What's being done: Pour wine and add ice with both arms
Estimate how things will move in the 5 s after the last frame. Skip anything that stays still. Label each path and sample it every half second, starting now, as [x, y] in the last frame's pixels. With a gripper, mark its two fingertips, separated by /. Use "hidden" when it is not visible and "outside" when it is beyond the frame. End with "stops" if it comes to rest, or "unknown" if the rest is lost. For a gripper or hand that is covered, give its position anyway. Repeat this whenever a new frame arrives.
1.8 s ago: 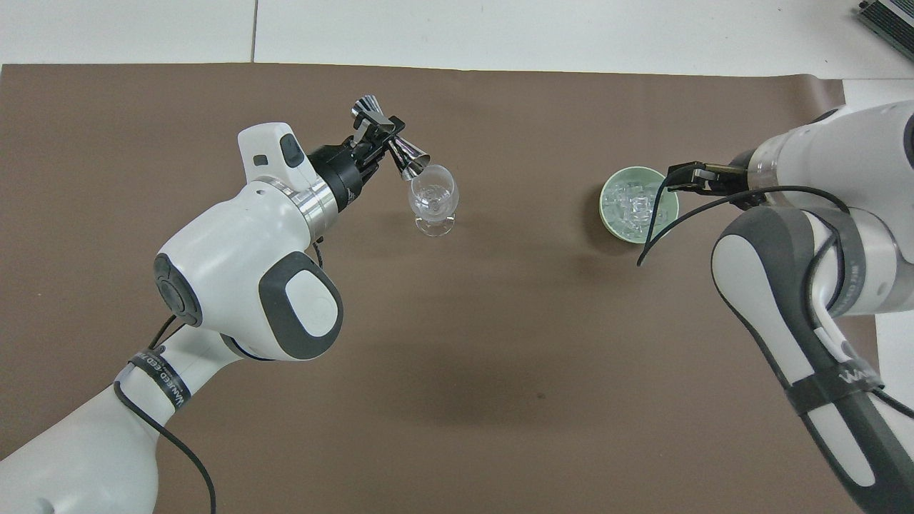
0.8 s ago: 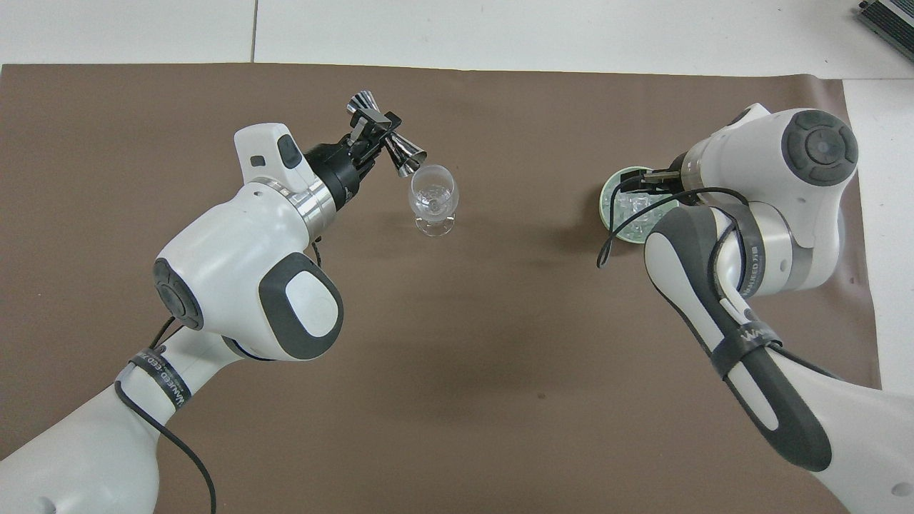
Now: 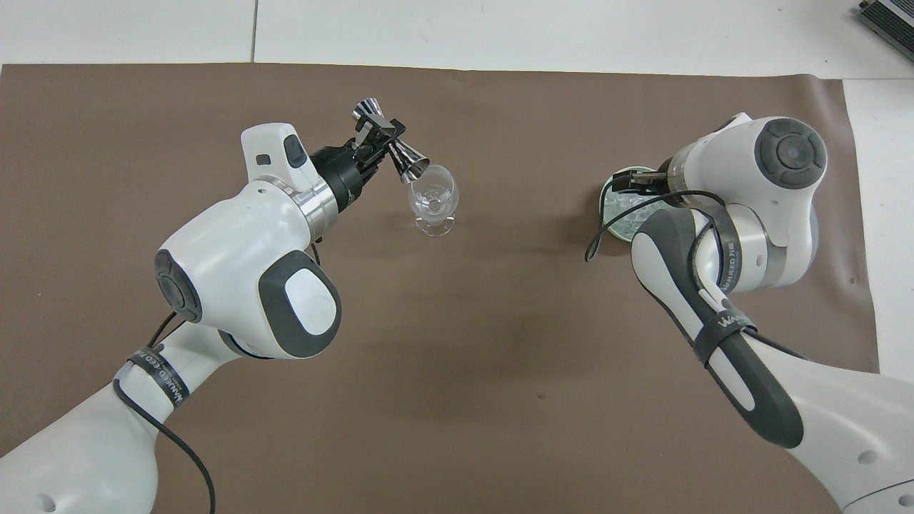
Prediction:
steel jigger: [391, 138] [375, 146] [366, 146] [365, 150] [351, 154] [323, 160] [293, 170] [255, 186] [229, 192] [208, 197] [188, 193]
robot's left gripper: [397, 121]/[392, 132] [381, 129]/[376, 140] [373, 125]/[370, 138] [376, 130]/[375, 144] [356, 135]/[357, 151] [331, 152]/[331, 168] [304, 164]/[305, 179] [269, 181]/[269, 197] [249, 186]/[250, 201] [226, 193]/[227, 207] [207, 189]/[209, 202]
robot's right gripper: [669, 189]/[618, 185] [666, 193]/[615, 189] [660, 196]/[610, 191] [655, 196]/[613, 192] [650, 200]/[614, 197] [647, 201]/[616, 198] [644, 201]/[618, 199] [639, 201]/[623, 200] [637, 201]/[625, 200] [643, 200]/[631, 199] [651, 189]/[638, 187]

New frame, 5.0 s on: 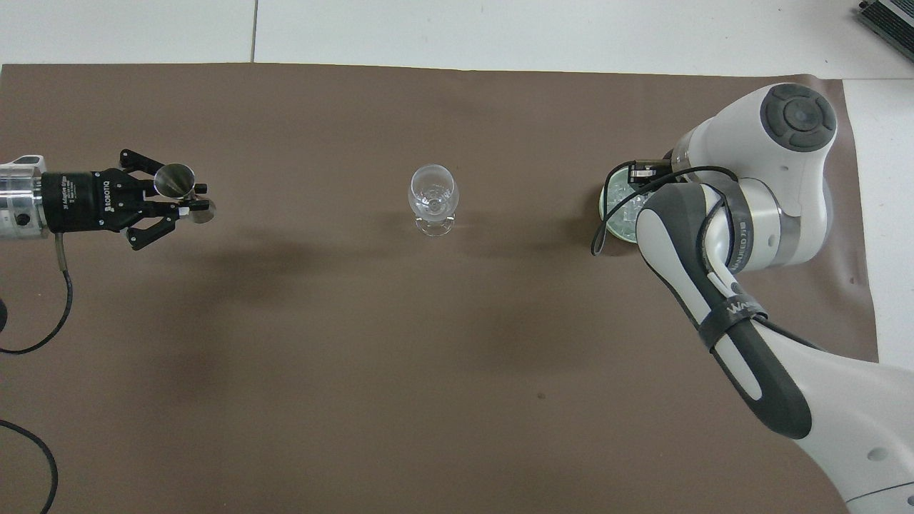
steel jigger: [186, 193] [162, 194] [161, 200] [167, 209] [173, 216] [177, 221] [180, 224] [177, 217] stops
clear ice cube: hidden hidden [590, 178] [555, 186] hidden hidden hidden hidden hidden hidden hidden
robot's left gripper: [205, 189]/[206, 202] [178, 190]/[181, 202] [176, 197]/[179, 208] [183, 202]/[187, 213] [189, 211]/[193, 222] [191, 214]/[195, 224] [194, 217]/[197, 227] [188, 209]/[193, 219] stops
robot's right gripper: [651, 188]/[638, 187] [640, 176]/[626, 173] [594, 175]/[581, 172] [561, 176]/[547, 174] [519, 180]/[503, 177] [502, 182]/[486, 179] [463, 184]/[447, 184] [457, 162]/[441, 163] [443, 163]/[427, 164] [441, 174]/[426, 175] [436, 171]/[421, 171]

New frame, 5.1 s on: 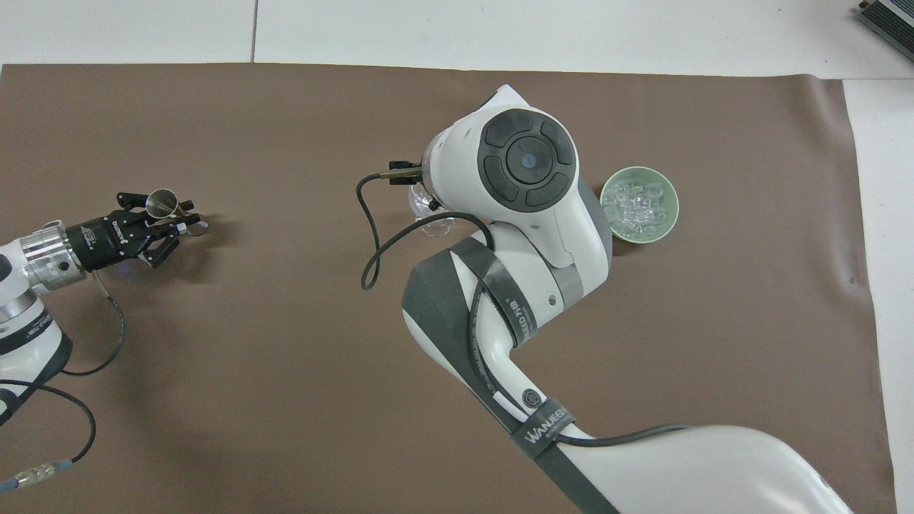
robot's left gripper: [190, 204]/[196, 215] [182, 196]/[198, 227] [165, 187]/[184, 232] [153, 186]/[167, 235] [129, 184]/[137, 236] [104, 190]/[98, 245] [60, 176]/[46, 234] [14, 158]/outside outside outside outside

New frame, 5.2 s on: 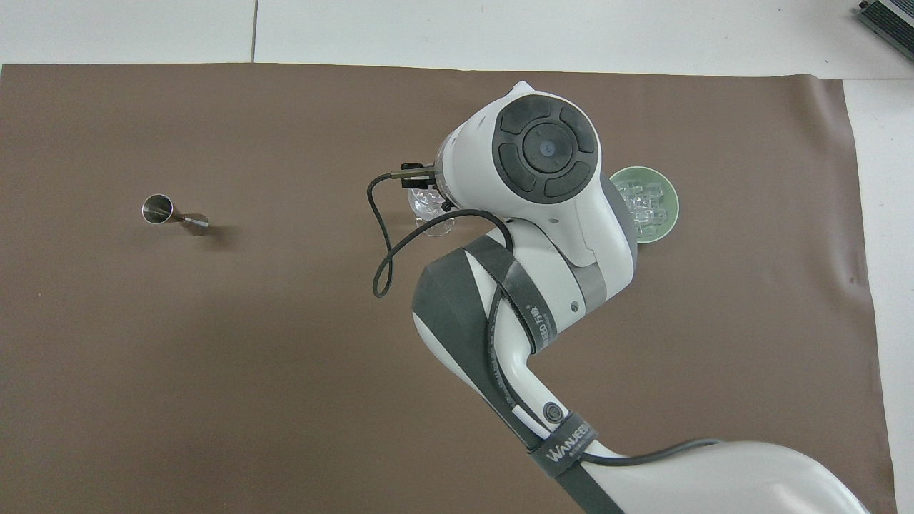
robot's left gripper: outside outside outside [26, 192]/outside [80, 209]/outside [118, 220]/[40, 214] [108, 221]/[27, 215] [95, 218]/[11, 212] [92, 219]/[7, 213] [92, 220]/[7, 212] [100, 221]/[18, 213]
robot's right gripper: [454, 177]/[434, 177] [554, 156]/[532, 154] [684, 169]/[637, 163] [776, 211]/[706, 202] [817, 259]/[745, 248] [824, 285]/[753, 279] [848, 284]/[776, 279] [876, 279]/[800, 273] [903, 279]/[822, 273] stops

